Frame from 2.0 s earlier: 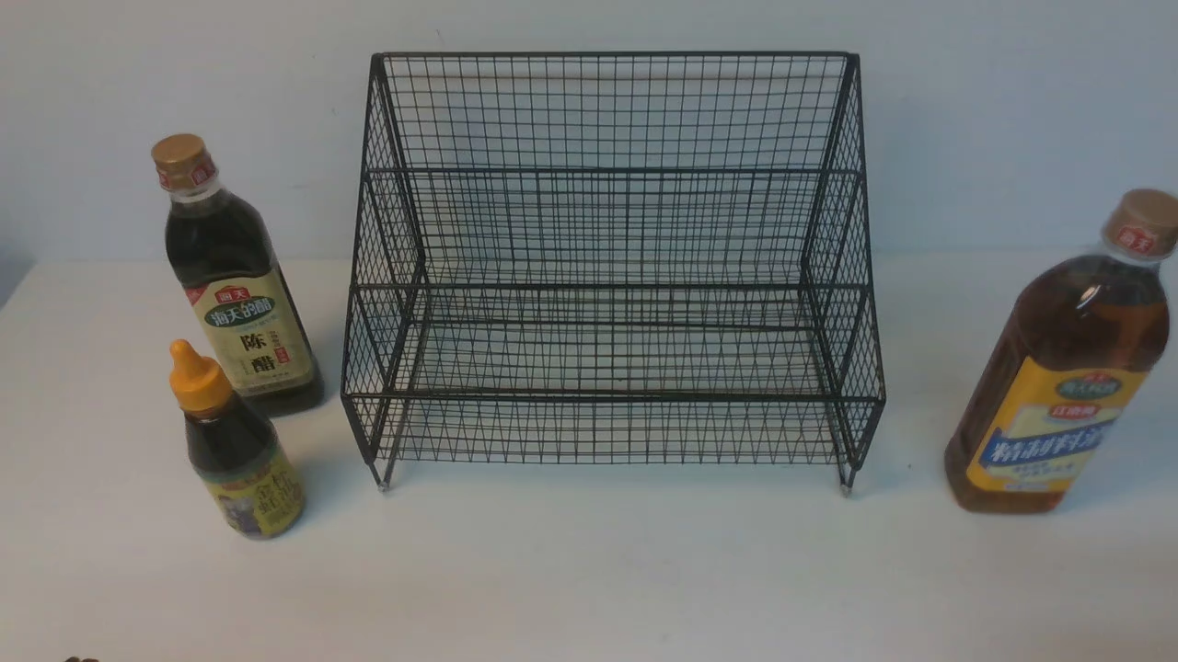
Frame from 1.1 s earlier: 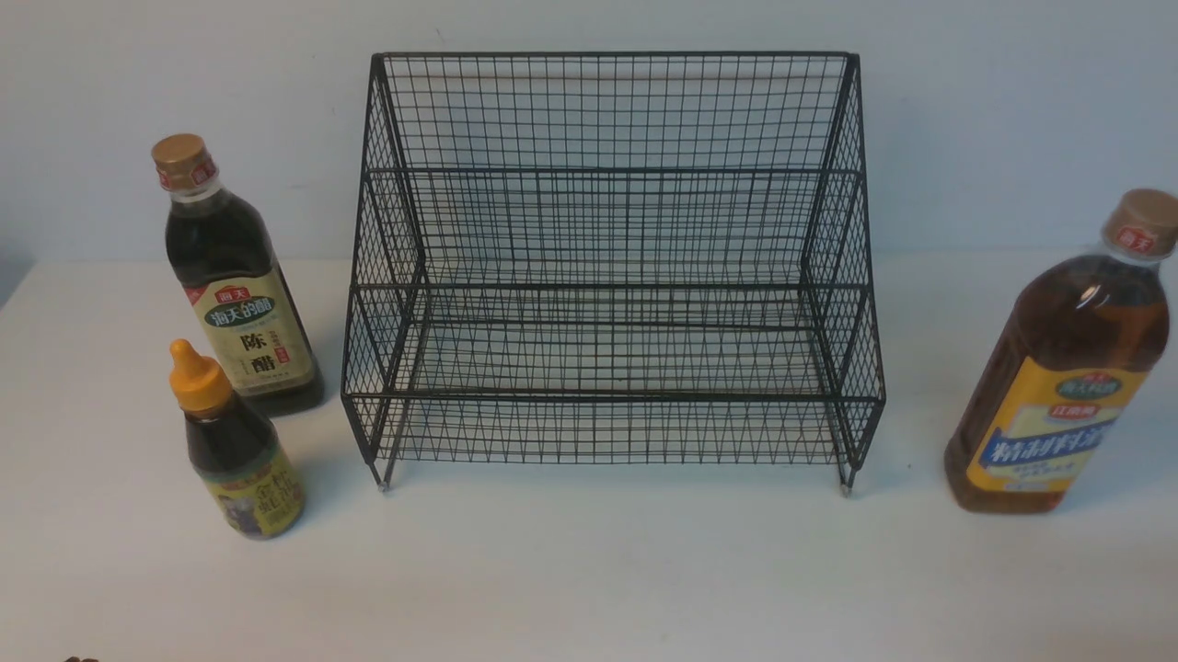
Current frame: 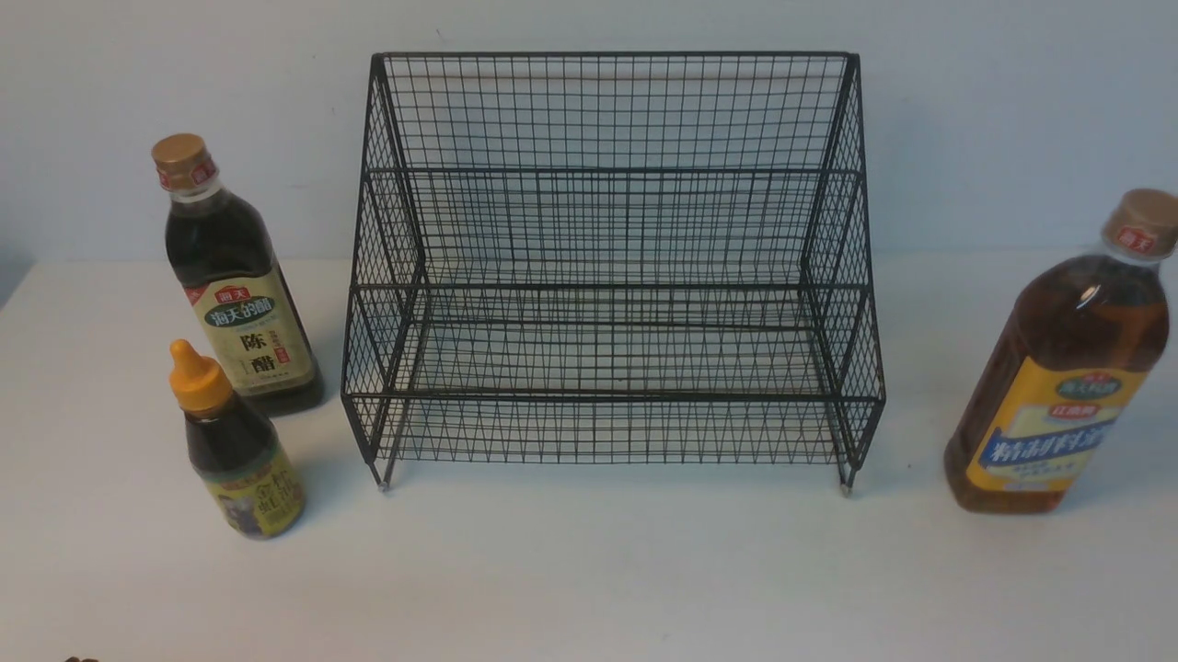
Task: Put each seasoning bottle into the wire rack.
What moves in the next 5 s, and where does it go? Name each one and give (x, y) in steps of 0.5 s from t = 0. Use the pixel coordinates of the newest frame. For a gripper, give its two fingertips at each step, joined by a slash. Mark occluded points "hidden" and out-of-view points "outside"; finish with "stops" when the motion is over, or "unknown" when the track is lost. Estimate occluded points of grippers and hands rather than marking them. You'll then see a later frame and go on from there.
large amber cooking wine bottle: (1066, 364) (1066, 364) (1069, 365) (1074, 319) (1018, 122) (812, 106) (814, 161) (807, 209) (774, 228) stops
robot's right gripper: outside outside (1061, 188)/(1149, 197) (1073, 201)/(1125, 200) outside outside outside (758, 101)/(804, 98) (729, 75)/(807, 73) outside outside

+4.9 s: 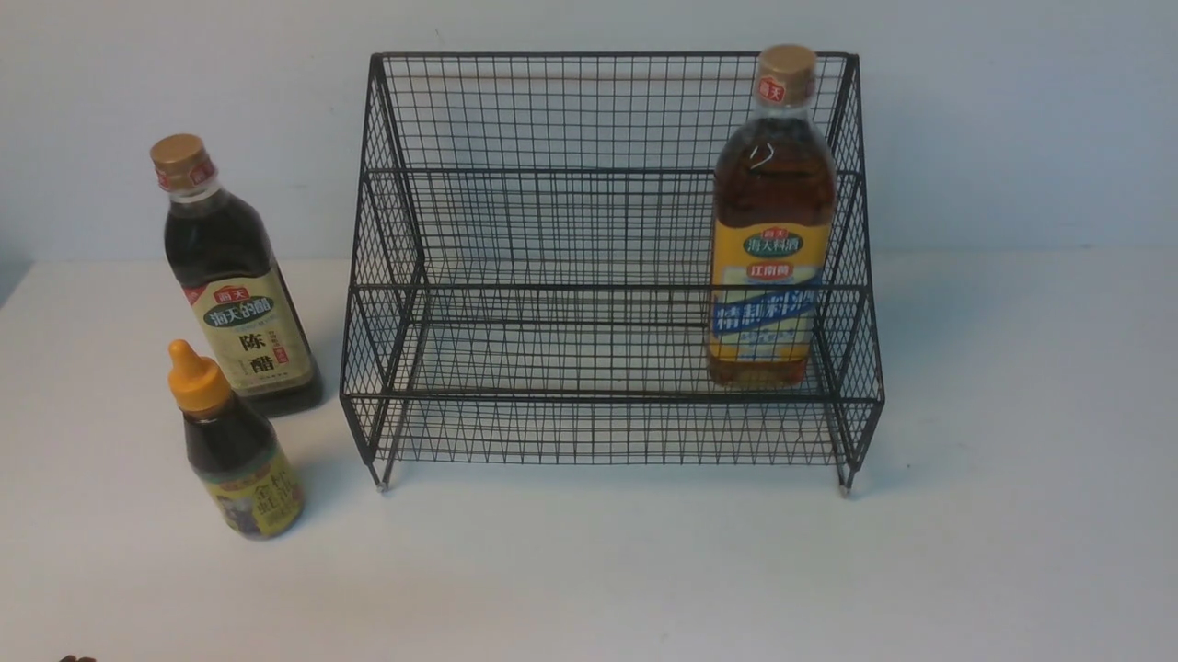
small sauce bottle with orange nozzle: (237, 451) (237, 451) (237, 451) (237, 451) (237, 451) (234, 447) (226, 364) (335, 322) (444, 279) (465, 327) (479, 359)
robot's left gripper: outside (44, 595)/(44, 595) outside (113, 351)/(131, 351) (134, 332)/(225, 329) (182, 357)/(238, 355) (186, 264)/(233, 268) (303, 123)/(351, 131) (428, 163)/(469, 172) (481, 252)/(517, 270) (476, 260)/(526, 281)

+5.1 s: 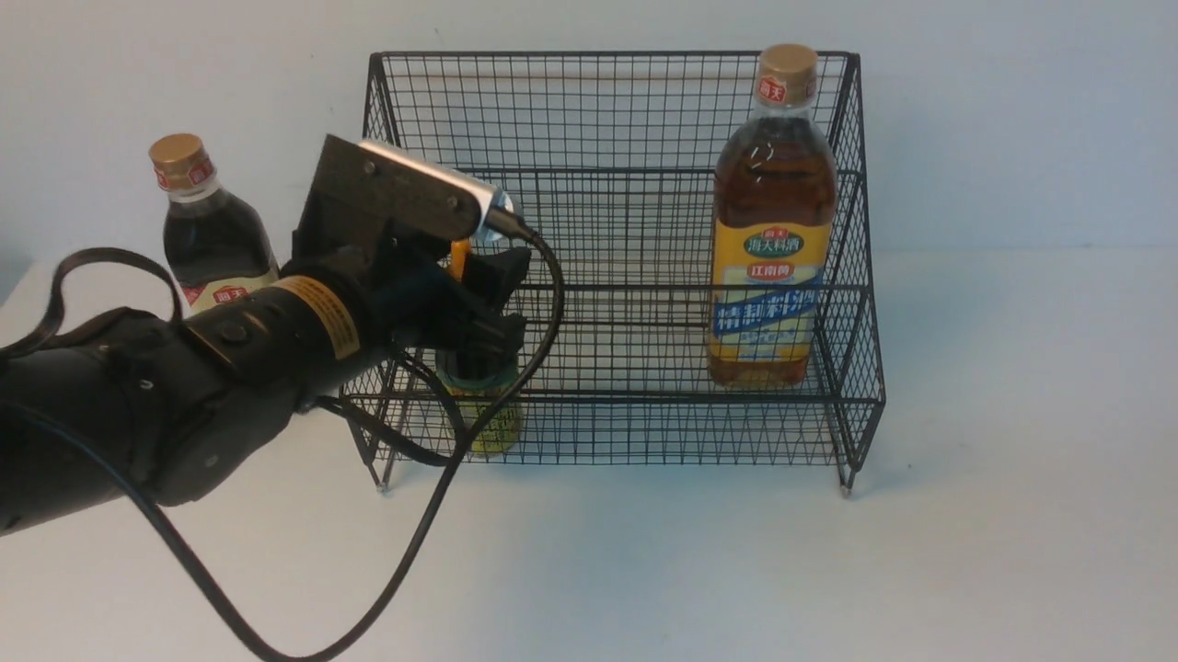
dark vinegar bottle with cream label: (237, 287) (237, 287) (237, 287) (237, 287) (241, 287) (243, 289) (238, 273) (224, 186) (210, 99) (233, 38) (402, 81)
robot's left gripper: (464, 236)/(524, 261) (209, 66)/(249, 70) (48, 64)/(91, 65) (89, 99)/(195, 97) (121, 115)/(216, 109) (130, 92)/(227, 93) (175, 162)/(262, 167) (194, 160)/(240, 162) outside outside outside

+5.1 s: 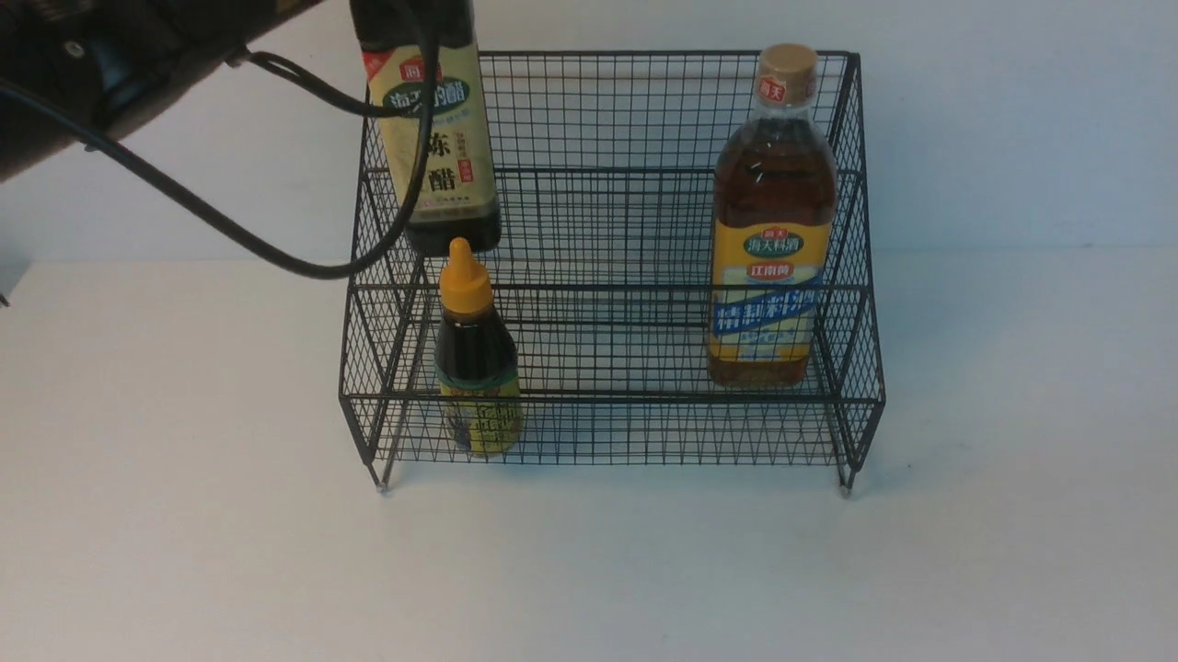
dark vinegar bottle with cream label: (425, 86) (449, 143) (472, 179) (487, 217) (494, 236) (499, 245) stops
robot's left gripper: outside outside (477, 30)/(519, 34) (491, 89)/(531, 97) (487, 78)/(541, 88) outside/(533, 12) outside outside outside outside (27, 604)/(27, 604)

